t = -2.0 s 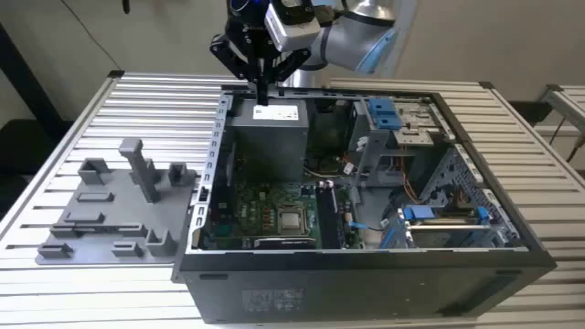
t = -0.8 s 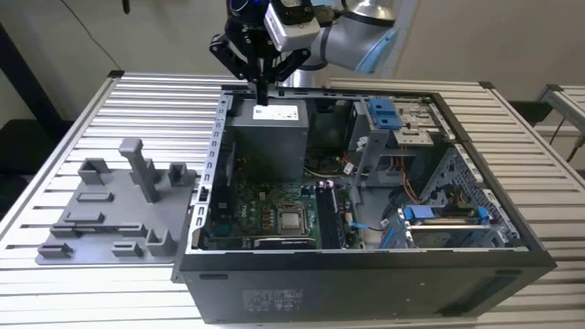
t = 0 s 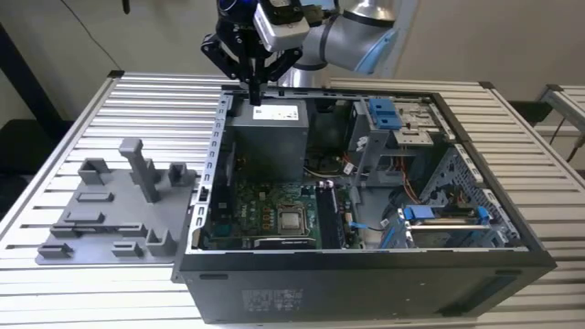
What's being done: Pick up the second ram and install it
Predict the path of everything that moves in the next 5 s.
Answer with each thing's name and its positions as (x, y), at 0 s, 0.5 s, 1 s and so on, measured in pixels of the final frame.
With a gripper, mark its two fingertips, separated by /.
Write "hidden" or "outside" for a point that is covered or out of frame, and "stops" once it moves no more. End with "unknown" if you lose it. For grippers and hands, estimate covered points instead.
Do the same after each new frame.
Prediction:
gripper: (256, 101)/(255, 101) (251, 101)/(250, 101) (245, 101)/(244, 101) (237, 101)/(236, 101) (228, 101)/(227, 101) (219, 101)/(219, 101) (210, 101)/(210, 101) (203, 102)/(203, 101) (198, 102)/(198, 102) (192, 102)/(192, 102) (187, 103)/(187, 103)

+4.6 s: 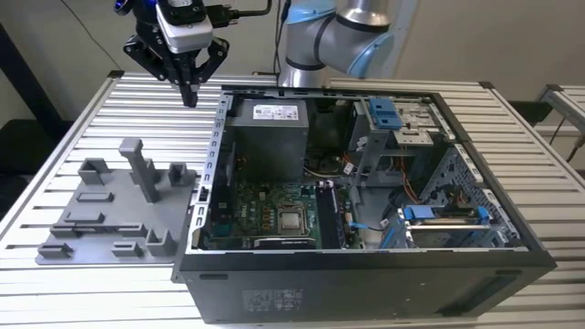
gripper: (191, 102)/(191, 102) (186, 103)/(186, 103) (181, 104)/(181, 104) (176, 105)/(176, 105) (170, 105)/(170, 105) (164, 106)/(164, 106) (158, 106)/(158, 106) (152, 106)/(152, 106) (145, 107)/(145, 107) (139, 107)/(138, 107) (132, 107)/(132, 107)

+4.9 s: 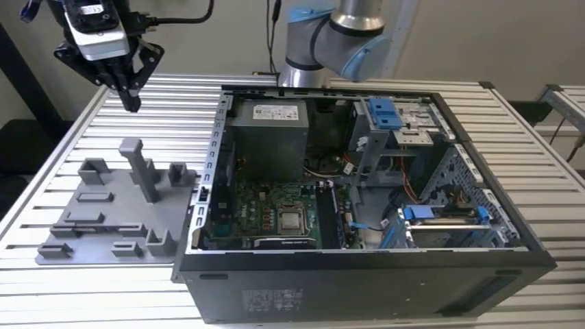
gripper: (134, 107)/(133, 107) (127, 107)/(127, 107) (121, 107)/(120, 107) (114, 108)/(114, 108) (108, 108)/(107, 108) (102, 108)/(101, 108) (96, 108)/(95, 108) (89, 109)/(89, 109) (85, 110)/(84, 110) (83, 112)/(83, 112) (81, 119)/(80, 119)

